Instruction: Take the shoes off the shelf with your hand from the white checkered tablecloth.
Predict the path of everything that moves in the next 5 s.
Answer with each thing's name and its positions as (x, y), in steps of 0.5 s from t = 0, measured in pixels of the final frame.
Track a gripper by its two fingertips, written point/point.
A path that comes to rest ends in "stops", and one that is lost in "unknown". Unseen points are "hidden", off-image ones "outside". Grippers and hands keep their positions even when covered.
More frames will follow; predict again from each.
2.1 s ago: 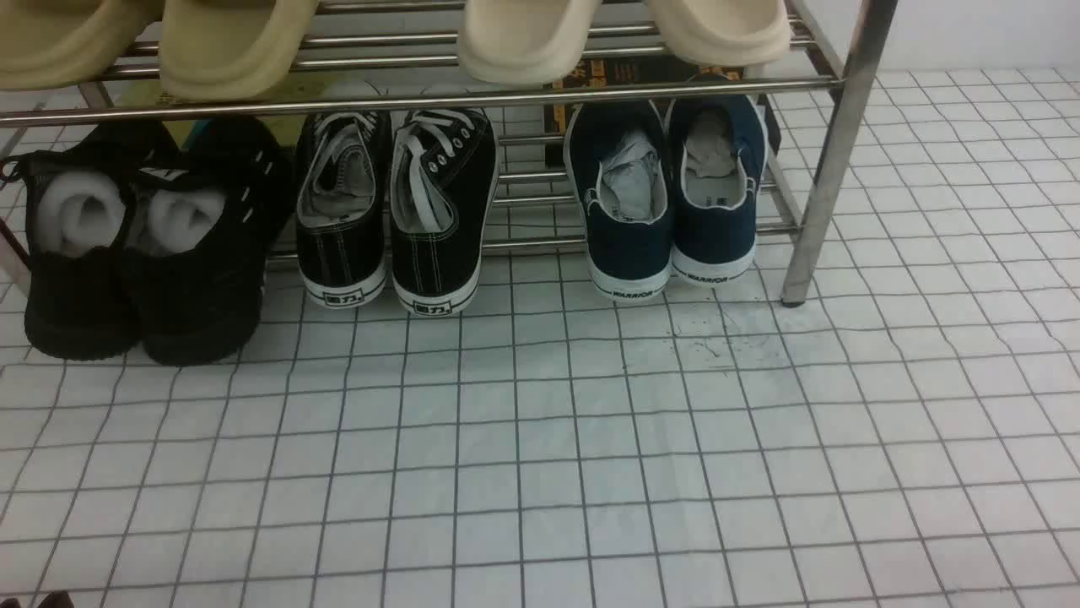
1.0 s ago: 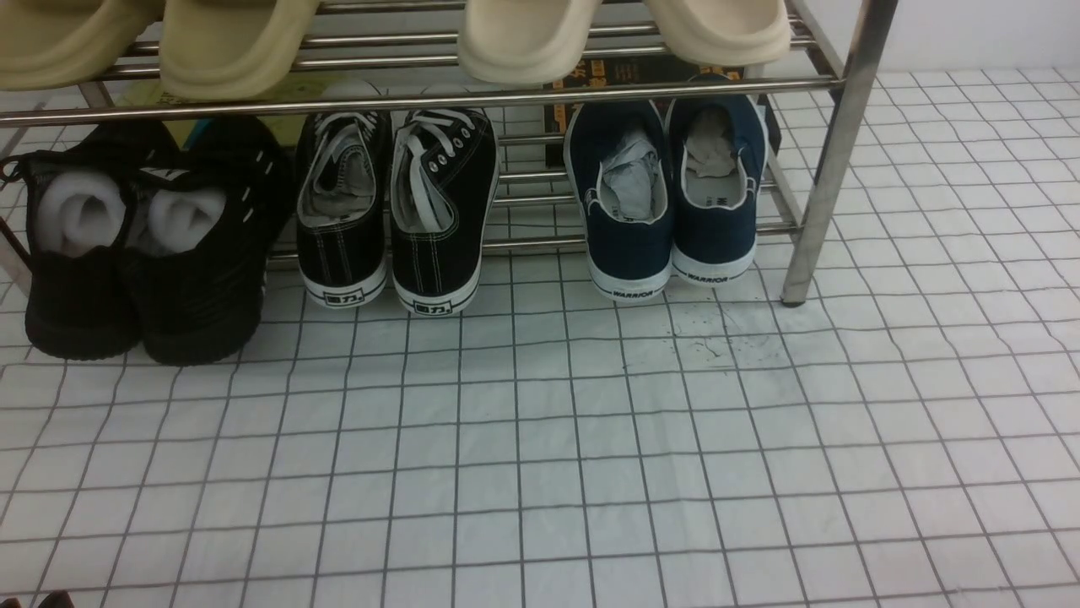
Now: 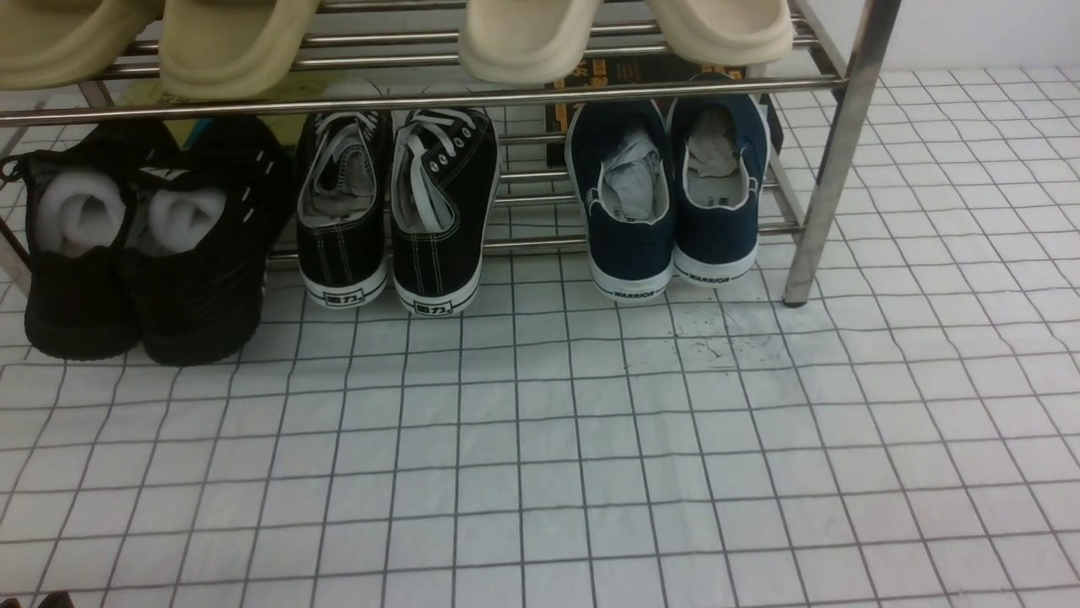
navy slip-on shoe: (621, 193) (621, 193) (621, 193) (621, 193) (621, 193) (592, 204) (596, 297) (643, 415) (586, 426) (592, 443) (592, 443)
robot's right gripper: outside (1026, 390)/(1028, 390) (607, 267)/(629, 256) (528, 228)/(583, 203) (554, 240)/(610, 216) (553, 253)/(557, 251) (573, 383)/(580, 380) (610, 476)/(616, 472) (541, 482)/(566, 470) (659, 248)/(661, 247) (650, 196)/(715, 182)

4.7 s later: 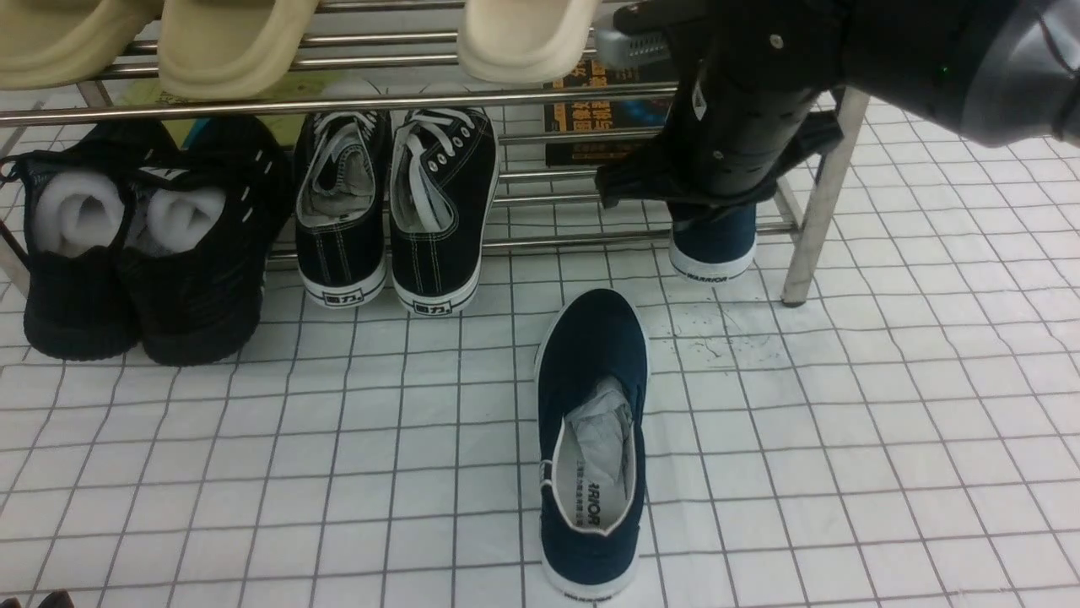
navy slip-on shoe: (715, 177) (715, 177) (738, 272) (753, 356) (736, 397) (726, 439) stops
robot's right gripper: (677, 217)/(705, 210) (638, 212)/(695, 196) (703, 245)/(709, 242) (727, 414)/(734, 411) (701, 426)/(709, 423) (732, 361)/(760, 348) (1041, 302)/(1041, 302) outside outside (1054, 358)/(1058, 354) outside

